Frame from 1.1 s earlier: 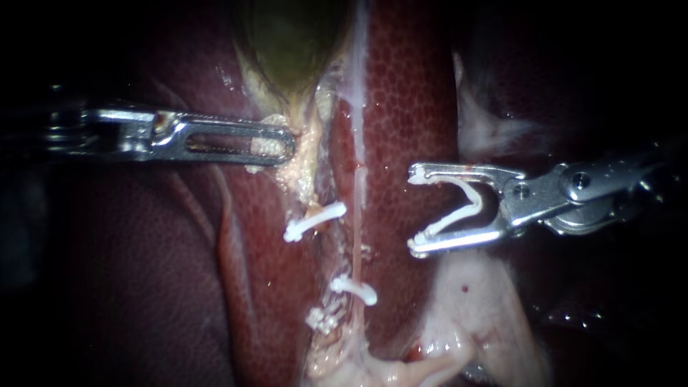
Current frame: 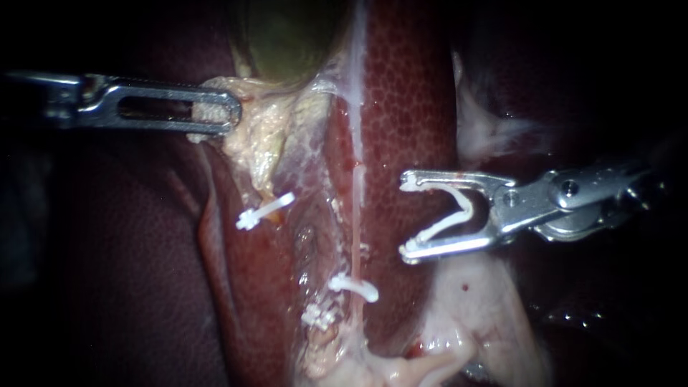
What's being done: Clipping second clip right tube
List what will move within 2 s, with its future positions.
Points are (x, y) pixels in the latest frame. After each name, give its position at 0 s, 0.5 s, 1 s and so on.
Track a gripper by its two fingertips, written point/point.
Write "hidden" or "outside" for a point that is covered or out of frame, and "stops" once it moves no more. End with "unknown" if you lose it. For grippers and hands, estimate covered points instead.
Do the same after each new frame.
white surgical clip: (440, 213) (408, 250) (377, 272) (359, 276) (353, 277)
right gripper: (402, 180)/(402, 256) (374, 222)/(375, 288) (348, 247)/(348, 306) (331, 255)/(329, 306) (326, 266)/(324, 292)

